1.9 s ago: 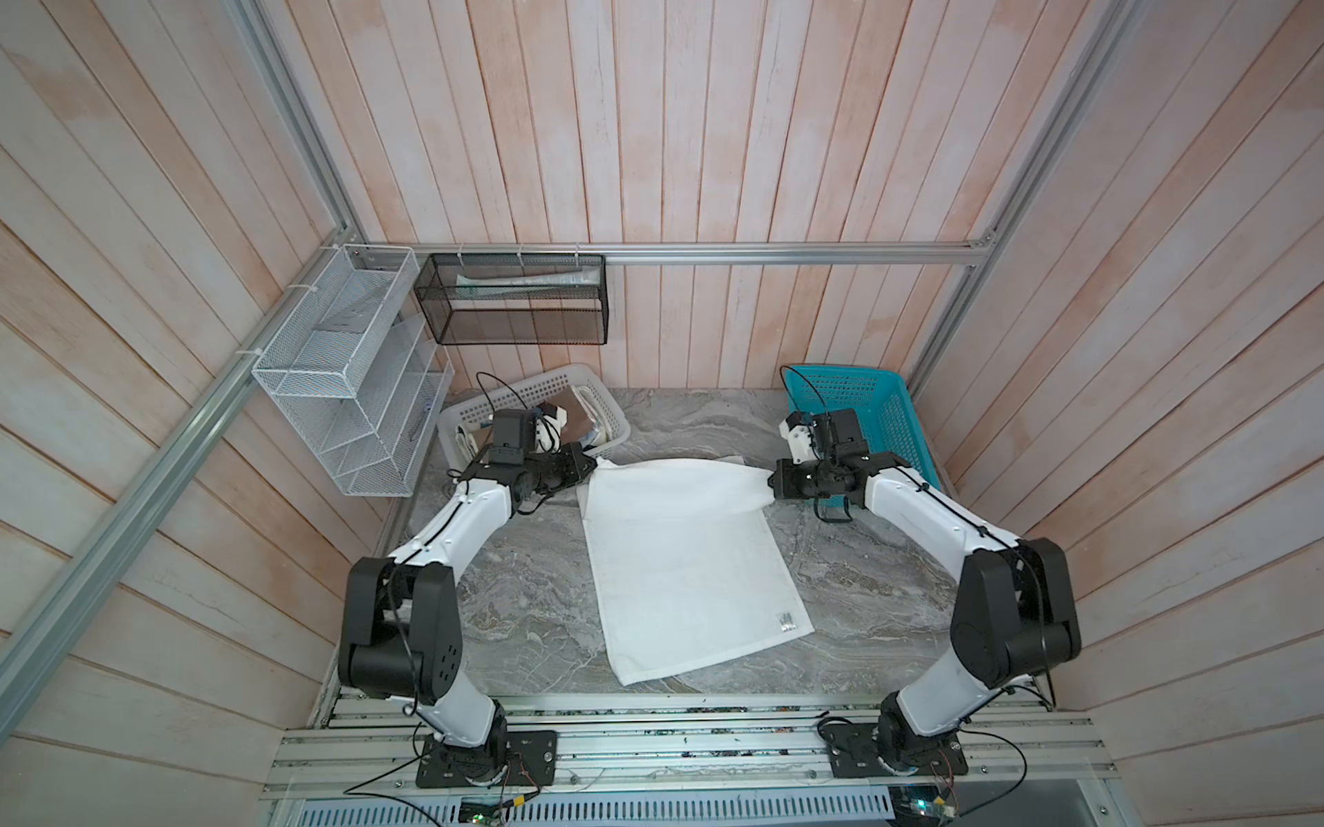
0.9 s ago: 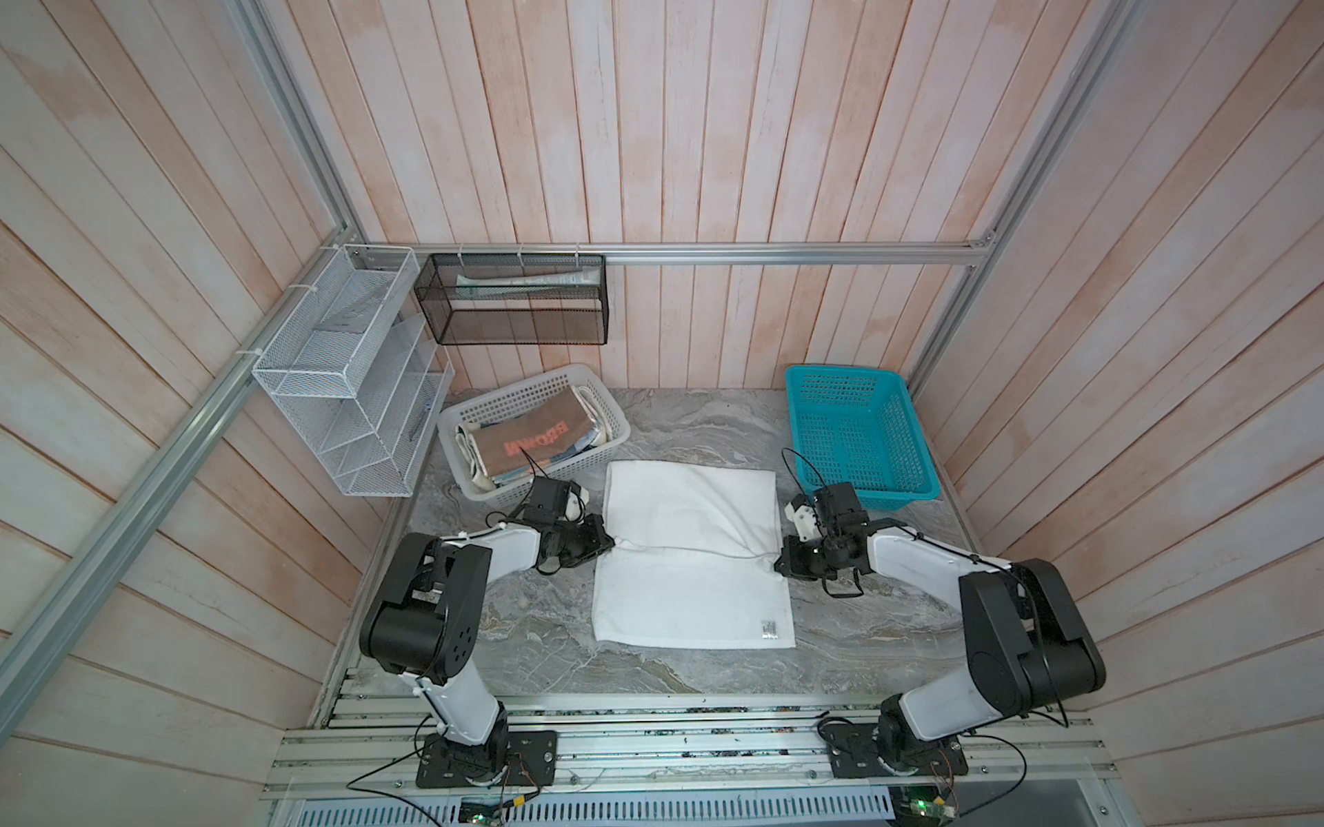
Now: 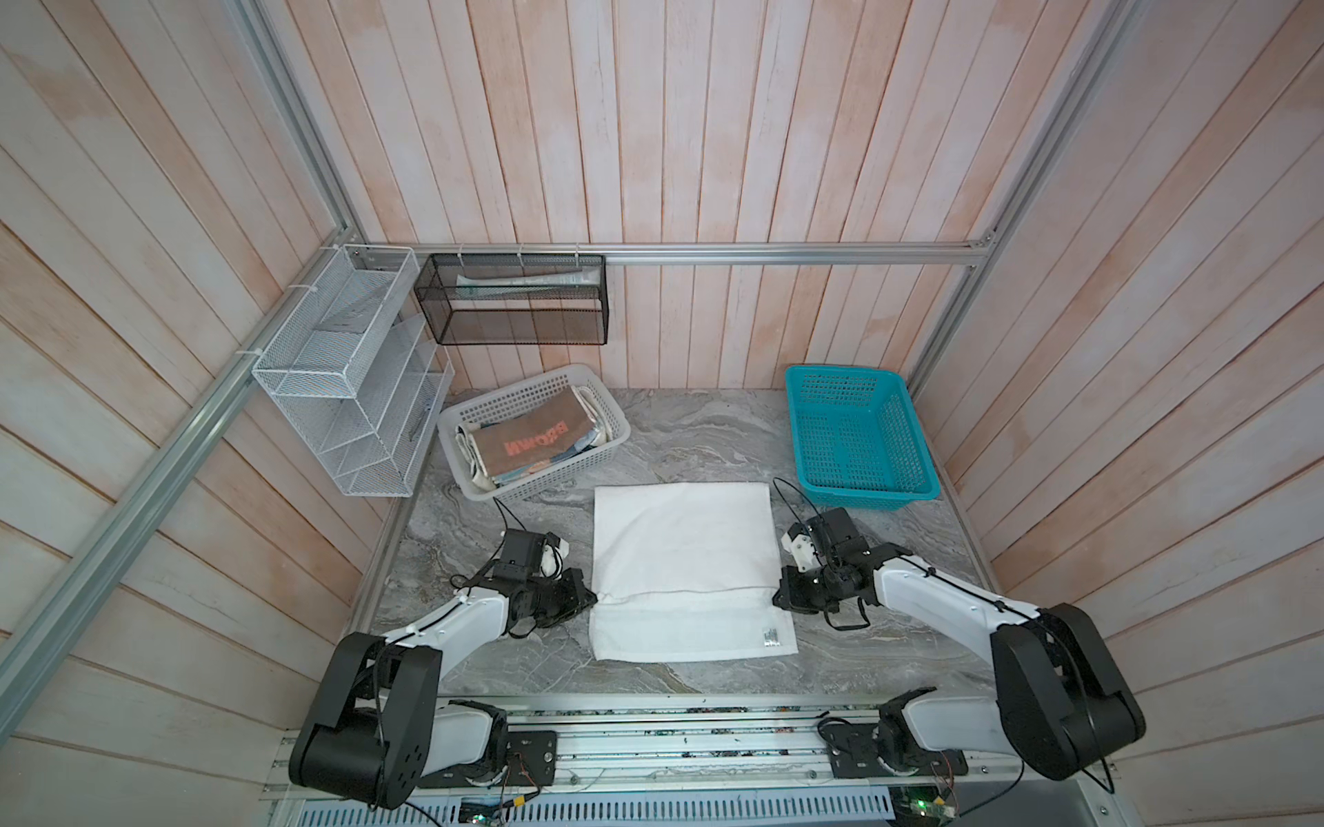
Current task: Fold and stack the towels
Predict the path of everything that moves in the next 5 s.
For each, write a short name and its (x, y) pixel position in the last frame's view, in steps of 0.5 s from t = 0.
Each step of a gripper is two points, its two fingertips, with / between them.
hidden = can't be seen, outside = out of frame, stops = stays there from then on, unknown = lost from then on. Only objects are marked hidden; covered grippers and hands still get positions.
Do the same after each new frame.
left gripper: (598, 598)/(596, 602) (600, 610)/(598, 615) (602, 622)/(600, 629) (616, 583)/(610, 593) (633, 618)/(629, 631) (618, 588)/(613, 600) (606, 620)/(596, 633) (612, 622)/(600, 635) (604, 626)/(600, 635) (602, 620)/(596, 628) (602, 617)/(596, 625)
right gripper: (772, 600)/(774, 604) (773, 600)/(776, 605) (774, 600)/(778, 606) (755, 575)/(765, 587) (689, 571)/(697, 581) (717, 562)/(727, 572) (776, 589)/(786, 602) (778, 610)/(792, 622) stops

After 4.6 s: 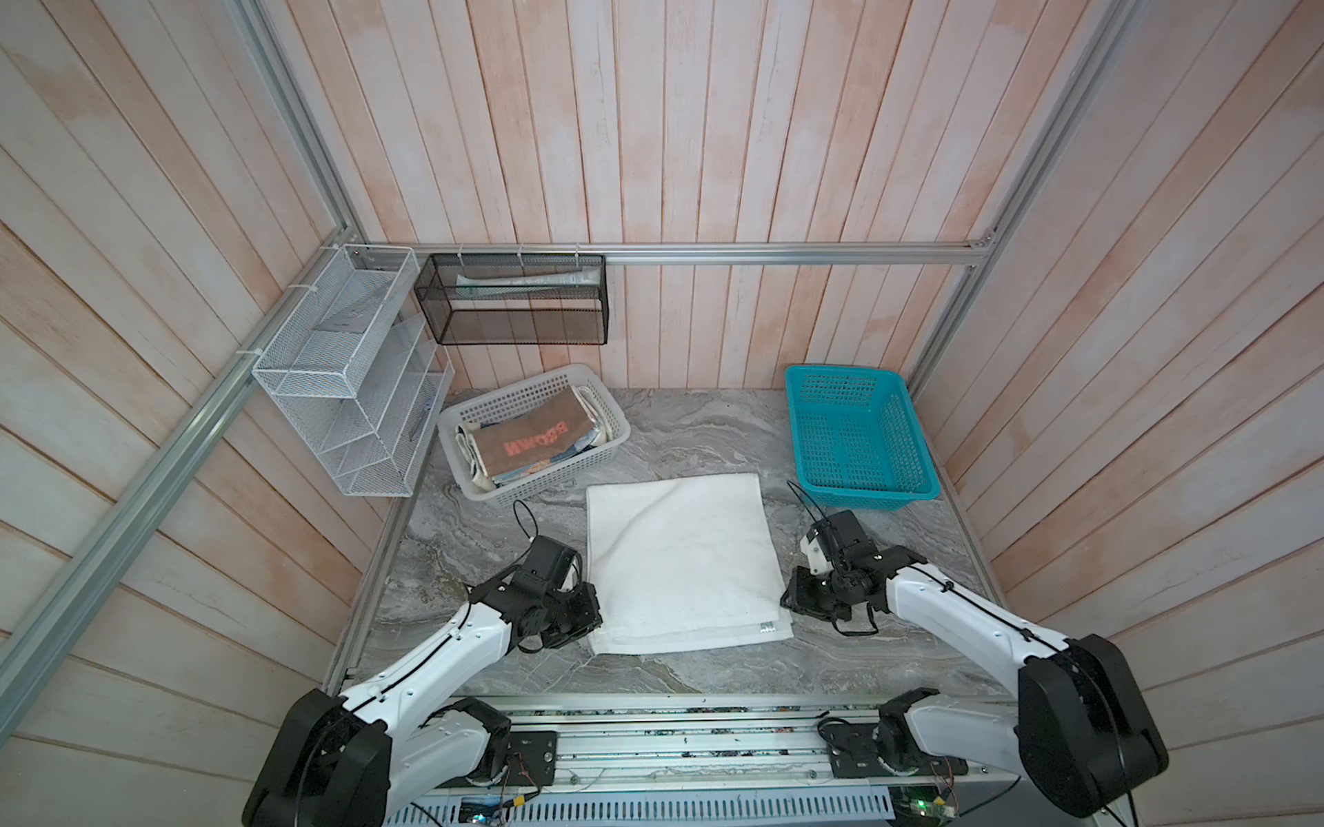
white towel: (683, 564) (683, 564) (683, 564) (683, 564) (683, 564) (683, 570) (683, 575) (685, 579) (693, 598) stops
left gripper: (602, 618)/(596, 626) (602, 616)/(596, 624) (610, 622)/(600, 633) (610, 626)/(602, 635) (600, 592)/(595, 600) (600, 607)/(590, 619) (607, 621)/(592, 637) (628, 600)/(620, 612) (630, 610)/(622, 622) (616, 526)/(608, 536) (611, 510)/(606, 520)
right gripper: (780, 600)/(788, 610) (778, 612)/(784, 620) (782, 612)/(788, 620) (780, 606)/(786, 614) (785, 578)/(790, 586) (783, 597)/(791, 606) (772, 606)/(784, 616) (741, 559)/(751, 569) (750, 582)/(759, 593) (754, 528)/(761, 540) (756, 511)/(761, 522)

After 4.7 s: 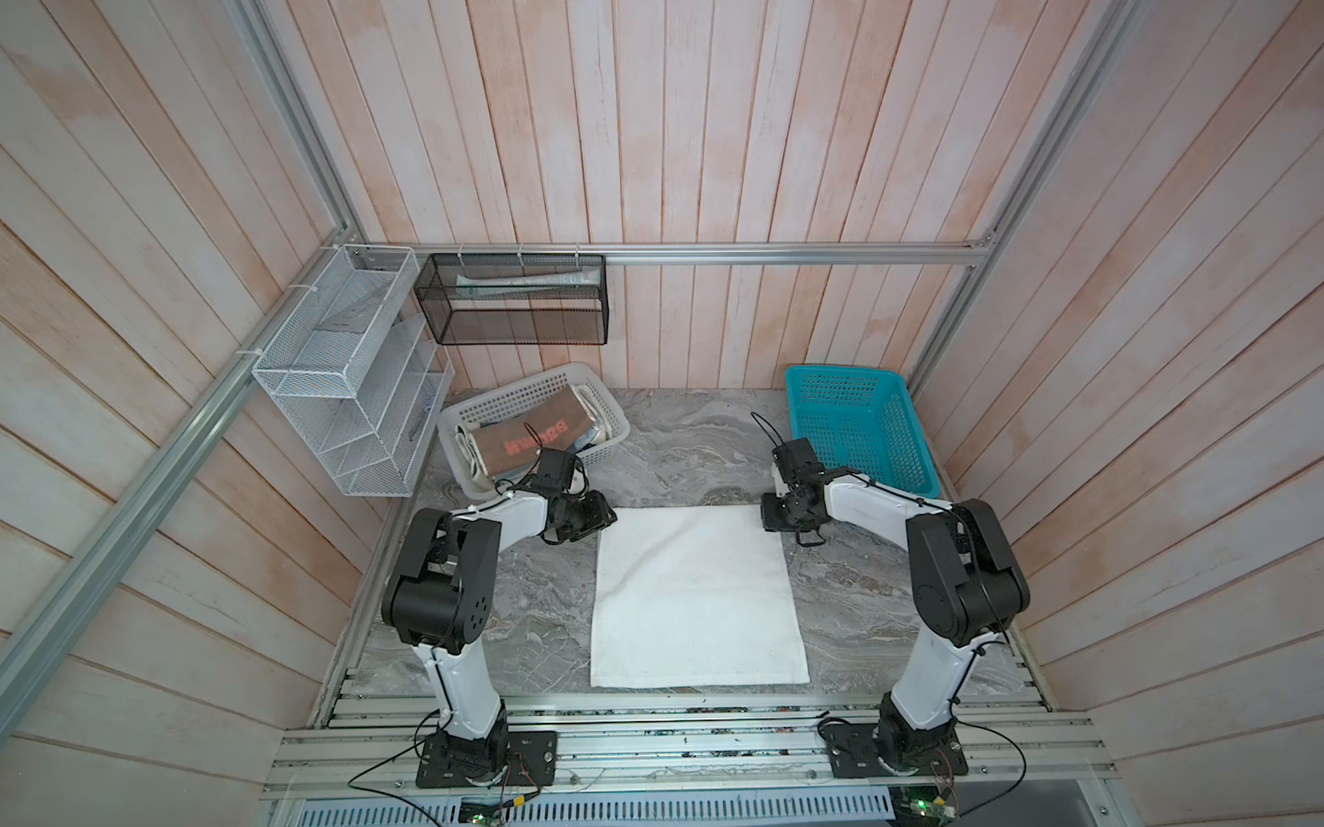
white towel: (695, 598) (691, 591) (686, 575) (684, 560) (687, 568) (688, 570) stops
left gripper: (616, 515)/(610, 525) (607, 507)/(603, 516) (598, 494)/(595, 502) (592, 497)/(590, 503) (595, 526)/(592, 531) (598, 539)/(594, 545) (601, 551)/(595, 559) (600, 562)/(595, 570) (598, 568)/(595, 575) (607, 570)/(600, 580) (603, 586)/(599, 593)
right gripper: (761, 519)/(768, 531) (752, 506)/(757, 516) (749, 489)/(753, 498) (757, 493)/(761, 503) (763, 524)/(768, 534) (763, 536)/(769, 546) (763, 548)/(771, 558) (766, 553)/(774, 562) (772, 550)/(778, 558) (776, 553)/(782, 561) (786, 568)/(791, 576)

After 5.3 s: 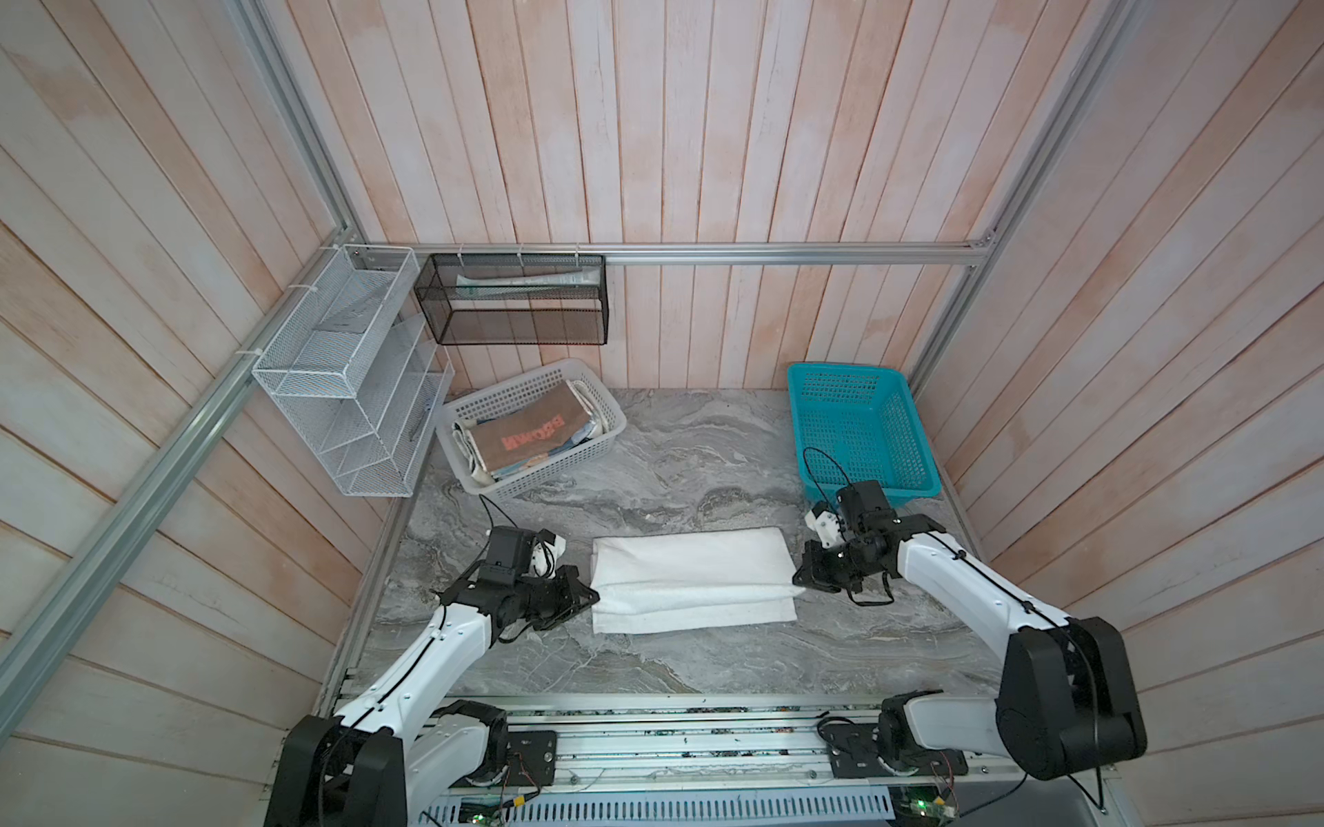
white towel: (693, 581) (695, 585) (694, 585) (690, 585) (689, 580) (680, 522) (652, 409) (605, 394) (614, 420) (636, 429) (606, 413)
white plastic basket: (530, 426) (530, 426) (530, 426) (530, 426) (530, 426) (530, 426) (530, 426) (535, 436) (542, 447) (567, 476) (569, 478)
folded brown towel: (530, 428) (530, 428) (530, 428) (530, 428) (530, 428) (530, 428) (530, 428) (531, 432) (538, 447) (565, 476) (567, 478)
left gripper: (600, 595)/(598, 602) (609, 592)/(590, 610) (619, 577)/(604, 591) (609, 579)/(589, 594) (618, 574)/(596, 593) (622, 494)/(617, 500) (627, 360)/(623, 366) (561, 380)/(557, 387) (581, 457)/(575, 465) (595, 418)/(589, 425) (567, 393)/(561, 401)
right gripper: (792, 577)/(797, 585) (775, 586)/(790, 596) (757, 579)/(770, 589) (752, 586)/(765, 594) (748, 574)/(762, 585) (747, 537)/(764, 555) (749, 525)/(765, 542) stops

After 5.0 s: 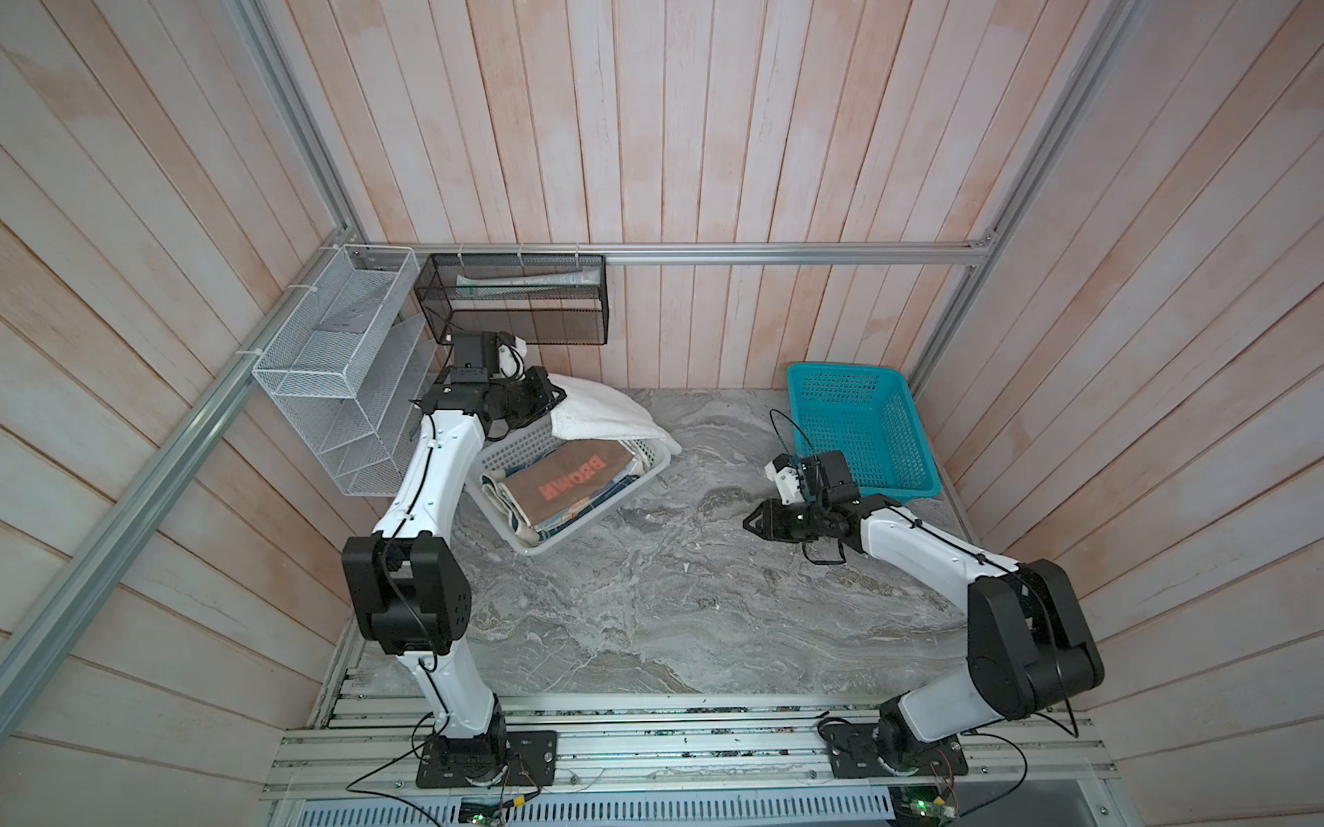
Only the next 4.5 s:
white towel: (606, 413) (587, 434) (581, 453) (575, 459) (575, 459) (570, 453) (560, 441) (550, 428) stops
white plastic basket: (569, 478) (569, 478) (569, 476) (566, 472) (565, 470) (560, 460) (552, 445) (542, 432) stops
left gripper: (567, 393)/(561, 401) (534, 436)/(527, 445) (513, 463)/(503, 478) (555, 477)/(549, 496) (619, 524)/(610, 549) (584, 535)/(583, 564) (537, 502)/(549, 534) (524, 481)/(535, 517) (520, 494)/(533, 536) (531, 492)/(542, 539)
right gripper: (743, 523)/(761, 540) (739, 515)/(759, 531) (737, 517)/(757, 533) (748, 501)/(766, 523) (792, 496)/(796, 529) (846, 519)/(833, 558) (875, 530)/(855, 567) (873, 514)/(855, 553) (866, 506)/(848, 546) (860, 494)/(845, 535)

